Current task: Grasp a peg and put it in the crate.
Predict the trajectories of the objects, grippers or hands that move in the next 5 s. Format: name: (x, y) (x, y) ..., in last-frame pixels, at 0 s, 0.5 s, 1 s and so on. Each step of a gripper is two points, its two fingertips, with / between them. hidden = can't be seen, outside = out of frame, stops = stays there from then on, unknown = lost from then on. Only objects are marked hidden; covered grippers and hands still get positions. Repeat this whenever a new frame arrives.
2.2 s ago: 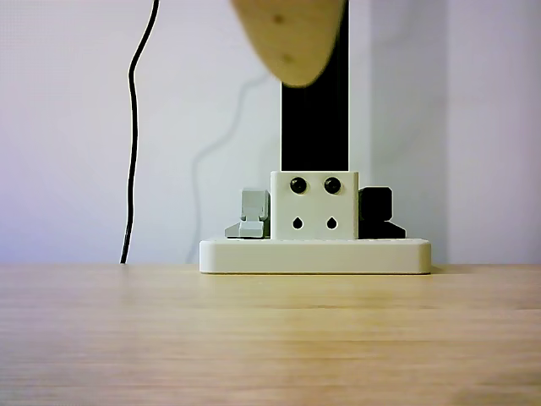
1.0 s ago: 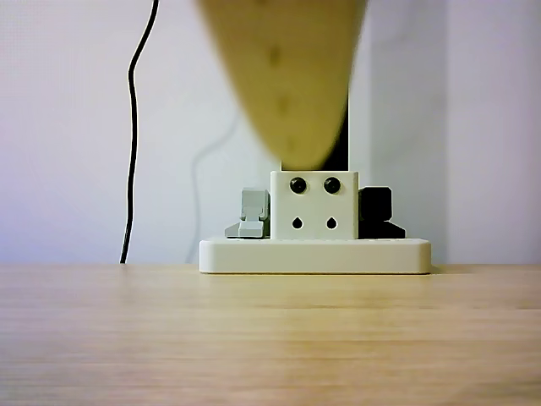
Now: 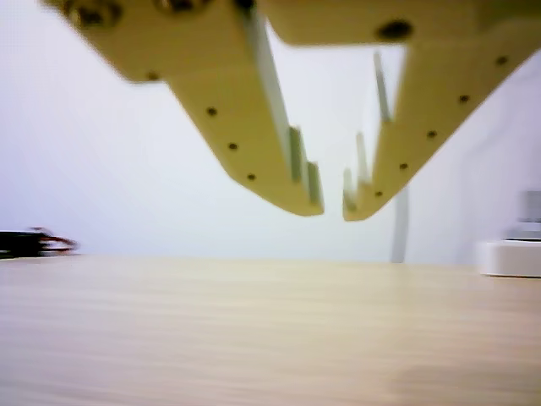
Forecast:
blue clothes peg: hidden (2, 320) (212, 321) (283, 321) (307, 321) (302, 320) (260, 317) (264, 318) (287, 320) (299, 164) hidden
white robot gripper: (349, 218)/(319, 212) (348, 155)/(315, 150) (341, 210)/(313, 197) (335, 194)/(312, 179) (331, 268)/(270, 246) (329, 286)/(211, 249) (330, 307)/(215, 266) (330, 335)/(224, 294) (332, 334)/(267, 305) (328, 170)/(289, 154) outside

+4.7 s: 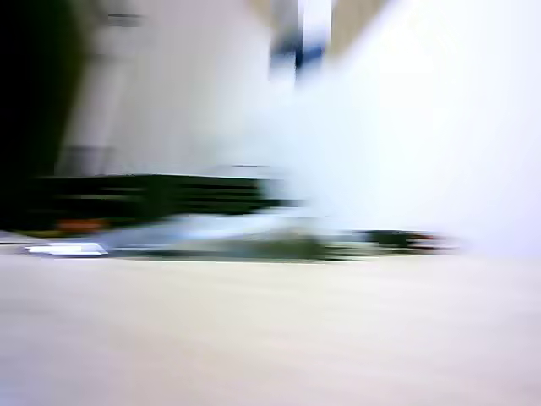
blue clothes peg: (298, 59) hidden hidden hidden (300, 161) (265, 177) (283, 190) hidden hidden hidden hidden
white robot gripper: (325, 61)/(289, 49) outside outside outside (331, 173)/(289, 149) (331, 171)/(264, 136) (330, 149)/(287, 123) (325, 116)/(311, 102) (318, 85)/(310, 76) (311, 54)/(310, 49) (304, 75)/(304, 71)

